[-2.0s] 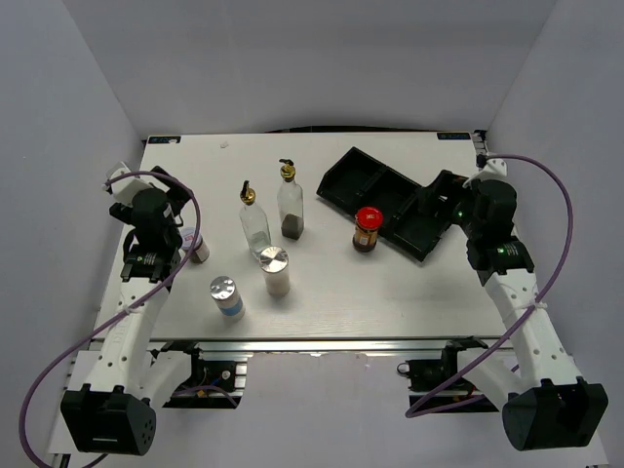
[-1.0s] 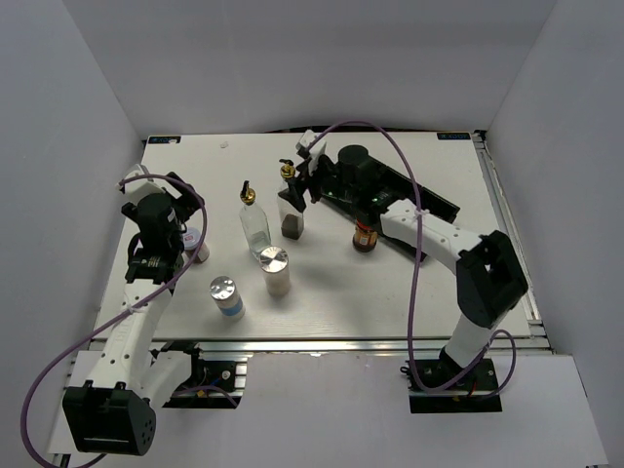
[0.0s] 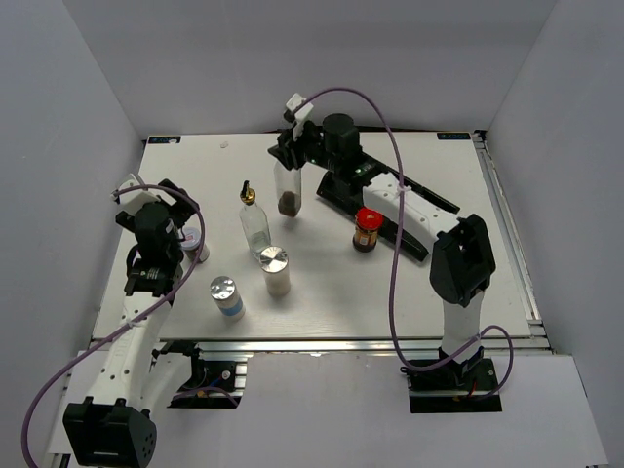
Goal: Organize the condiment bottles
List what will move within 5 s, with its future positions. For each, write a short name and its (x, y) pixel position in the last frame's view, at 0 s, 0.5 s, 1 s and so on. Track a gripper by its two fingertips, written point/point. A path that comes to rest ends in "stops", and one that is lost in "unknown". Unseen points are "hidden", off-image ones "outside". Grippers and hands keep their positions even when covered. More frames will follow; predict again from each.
glass bottle with dark contents: (288, 182) (339, 138) (349, 140) (359, 146) (362, 147) (362, 147) (362, 147) (362, 147) (362, 147) (362, 147) hidden
clear glass bottle with gold spout: (254, 225) (254, 225) (254, 225) (254, 225) (254, 225) (254, 225) (254, 225) (254, 225) (254, 225) (268, 212) (321, 159)
robot's right gripper: (269, 149)/(277, 139) (320, 94)/(329, 85) (338, 101)/(347, 93) (347, 112)/(356, 106) (350, 118)/(360, 112) (348, 120)/(372, 105) (355, 104)/(385, 87) (266, 218)/(277, 188) (234, 208)/(242, 195) (246, 191)/(254, 180) (303, 132)/(313, 122)

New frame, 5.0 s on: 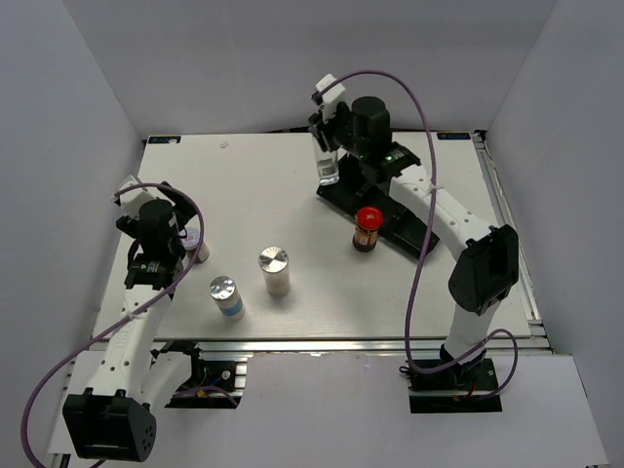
clear glass bottle with gold spout: (326, 154) (350, 151) (348, 166) stops
red-lidded sauce jar: (367, 230) (367, 230) (367, 230) (367, 230) (367, 230) (367, 230) (367, 229) (370, 216) (385, 187) (390, 179) (392, 180)
robot's left gripper: (152, 220)/(179, 198) (154, 222)/(181, 200) (155, 222)/(182, 201) (159, 224)/(185, 203) (159, 227)/(184, 204) (156, 229)/(181, 206) (154, 231)/(179, 207) (152, 232)/(177, 208) (156, 237)/(181, 215) (161, 241)/(186, 219) (166, 244)/(190, 223)
robot's right gripper: (308, 129)/(318, 119) (338, 119)/(348, 112) (341, 135)/(352, 130) (334, 137)/(361, 125) (347, 156)/(376, 144) (347, 218)/(374, 206) (354, 226)/(377, 216) (362, 205)/(386, 197) (378, 177)/(402, 172) (381, 172)/(404, 168) (380, 164)/(409, 159)

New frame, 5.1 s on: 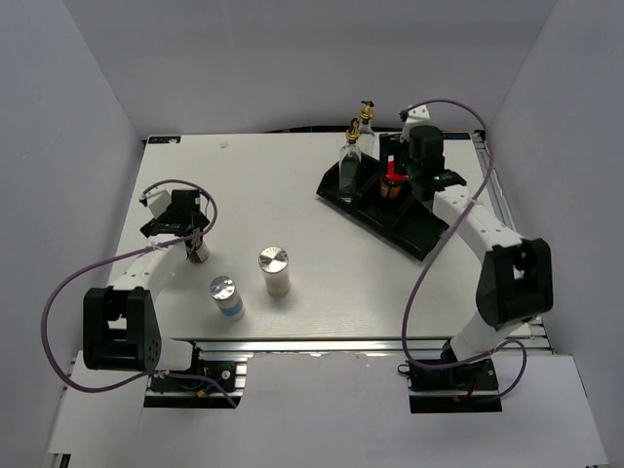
small white-lidded jar: (194, 245) (195, 244) (227, 220) (305, 205) (367, 199) (378, 200) stops
robot's left gripper: (167, 244)/(191, 223) (179, 244)/(197, 229) (201, 227)/(221, 215) (296, 161)/(320, 161) (366, 187)/(388, 194) (372, 183)/(393, 190) (366, 186)/(391, 194) (358, 173)/(387, 181) (357, 155)/(389, 163) (331, 177)/(363, 186) (230, 198)/(263, 188)
robot's right gripper: (383, 157)/(413, 153) (393, 165)/(425, 164) (419, 182)/(451, 190) (460, 189)/(491, 205) (478, 203)/(507, 223) (477, 207)/(505, 226) (468, 209)/(497, 227) (462, 211)/(493, 225) (454, 221)/(486, 233) (432, 224)/(464, 227) (347, 260)/(366, 238)

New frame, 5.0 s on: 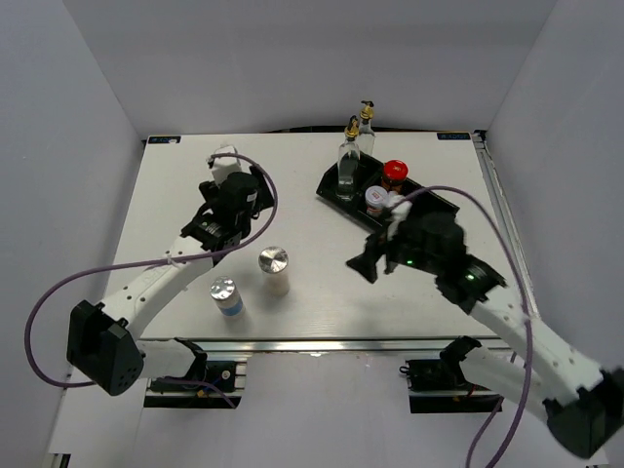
silver-capped beige shaker: (275, 271) (275, 271) (270, 269) (307, 245) (391, 205) (429, 210) (429, 207) stops
silver-capped shaker with blue label: (227, 297) (227, 297) (227, 297) (227, 297) (227, 297) (227, 297) (227, 297) (227, 297) (227, 297) (246, 280) (269, 258)
robot's left gripper: (230, 198)/(263, 188) (185, 222)/(214, 201) (184, 229)/(213, 208) (189, 227)/(218, 207) (199, 222)/(229, 205) (202, 224)/(232, 208) (199, 245)/(228, 228) (198, 273)/(231, 259) (205, 286)/(238, 275) (211, 299)/(238, 291) (224, 288)/(248, 282)
robot's right gripper: (346, 260)/(365, 238) (288, 280)/(298, 253) (260, 282)/(264, 255) (277, 261)/(288, 238) (401, 192)/(428, 190) (417, 198)/(442, 200) (420, 191)/(447, 195) (419, 182)/(449, 186) (423, 170)/(455, 174) (430, 167)/(464, 173) (445, 174)/(479, 183)

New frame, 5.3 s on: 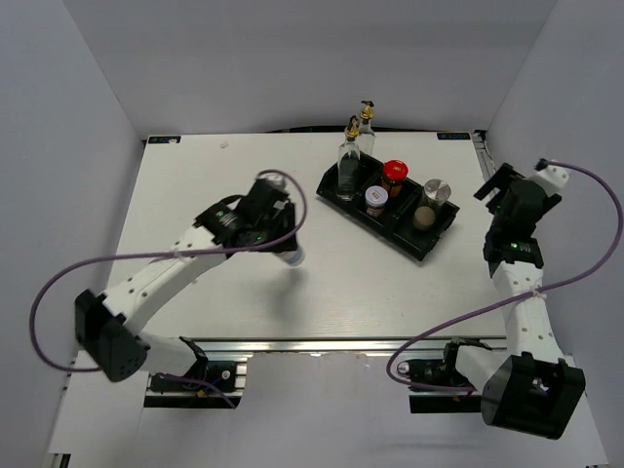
clear glass bottle with gold spout: (348, 165) (348, 165) (348, 165) (348, 165) (348, 165) (348, 165) (347, 164) (344, 156) stops
silver-capped beige shaker: (430, 205) (430, 205) (430, 205) (431, 204) (433, 201) (433, 198) (434, 194) (424, 202) (414, 210) stops
silver-capped shaker with blue label: (284, 245) (386, 201) (410, 208) (406, 212) (409, 216) (411, 214) (414, 211) (397, 216) (387, 220) stops
black compartment tray: (387, 203) (387, 203) (387, 203) (387, 203) (388, 203) (388, 201) (388, 198) (381, 200) (375, 201) stops
robot's left gripper: (271, 246)/(296, 245) (375, 197)/(397, 202) (398, 202)/(418, 208) (397, 208)/(417, 215) (398, 213)/(418, 220) (400, 210)/(420, 217) (402, 209)/(422, 217) (385, 216)/(405, 226) (371, 219)/(390, 232) (366, 206)/(392, 223) (366, 193)/(394, 210)
robot's right gripper: (491, 182)/(522, 200) (505, 196)/(533, 218) (503, 196)/(530, 217) (496, 197)/(524, 217) (492, 196)/(519, 215) (489, 196)/(515, 215) (483, 198)/(510, 216) (477, 200)/(503, 216) stops

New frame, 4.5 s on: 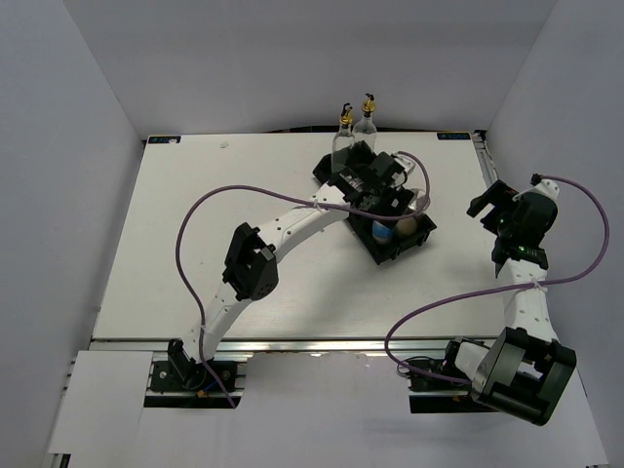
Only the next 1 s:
robot's left gripper: (366, 206)/(393, 222) (365, 191)/(393, 208) (218, 187)/(248, 177)

